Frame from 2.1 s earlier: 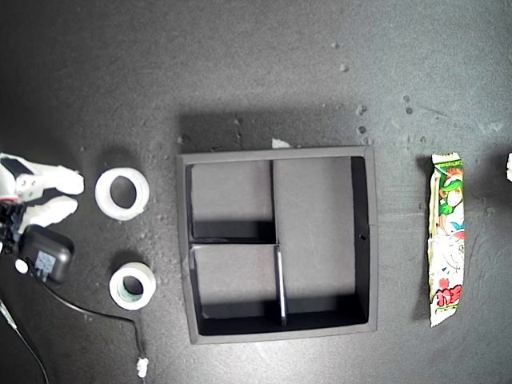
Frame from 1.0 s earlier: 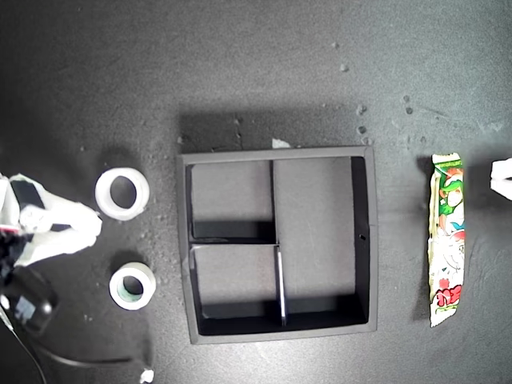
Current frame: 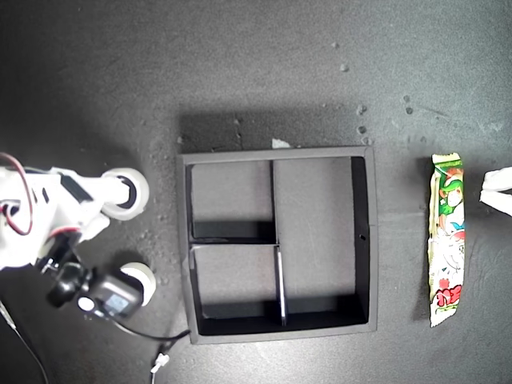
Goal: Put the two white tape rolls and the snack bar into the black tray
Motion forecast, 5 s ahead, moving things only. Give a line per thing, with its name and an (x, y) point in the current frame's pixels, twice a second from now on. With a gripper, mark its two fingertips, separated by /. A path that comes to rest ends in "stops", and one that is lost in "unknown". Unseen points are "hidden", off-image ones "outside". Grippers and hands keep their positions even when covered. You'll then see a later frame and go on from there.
large white tape roll: (122, 194) (124, 193) (136, 201) (197, 208) (232, 197) (233, 177) (232, 172) stops
colorful wrapped snack bar: (446, 238) (446, 238) (446, 238) (446, 238) (446, 238) (446, 238) (451, 240) (457, 241) (432, 233) (386, 218) (328, 208)
black divided tray: (279, 244) (280, 244) (280, 244) (280, 244) (277, 242) (271, 238) stops
robot's left gripper: (111, 217)/(119, 204) (121, 211)/(123, 208) (120, 216)/(121, 214) (190, 230)/(191, 228) (230, 216)/(232, 214) (210, 222)/(220, 208) (209, 242)/(219, 230) (164, 238)/(172, 224) (90, 249)/(97, 237) (110, 275)/(116, 265) (120, 309)/(126, 300)
robot's right gripper: (479, 196)/(479, 196) (488, 195)/(488, 195) (477, 192)/(476, 192) (488, 240)/(489, 238) (495, 252)/(487, 250) (490, 247)/(464, 239) (480, 242)/(446, 233) (466, 243)/(439, 236) (473, 247)/(467, 245) (421, 244)/(418, 244) (333, 198)/(327, 196)

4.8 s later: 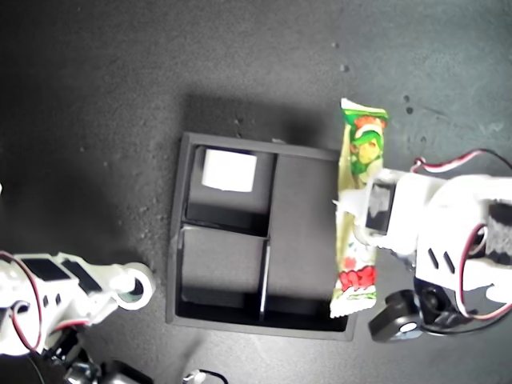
small white tape roll: (133, 286) (133, 286) (132, 286) (125, 280) (146, 282) (186, 288) (213, 289) (219, 285) stops
colorful wrapped snack bar: (358, 209) (282, 207) (296, 224) stops
robot's left gripper: (119, 296)/(125, 286) (123, 318)/(129, 309) (126, 310)/(134, 299) (123, 296)/(125, 294) (123, 290)/(125, 288) (186, 310)/(188, 308) (202, 307)/(214, 295) (168, 292)/(169, 291) (70, 210)/(70, 210) (64, 205)/(64, 204) (69, 205)/(69, 205)
robot's right gripper: (358, 209)/(354, 208) (320, 201)/(305, 196) (327, 210)/(310, 205) (367, 247)/(366, 247) (374, 237)/(374, 237) (497, 231)/(497, 231) (507, 235)/(507, 235) (508, 227)/(508, 227) (496, 198)/(496, 198) (502, 196)/(502, 195) (508, 196)/(508, 196)

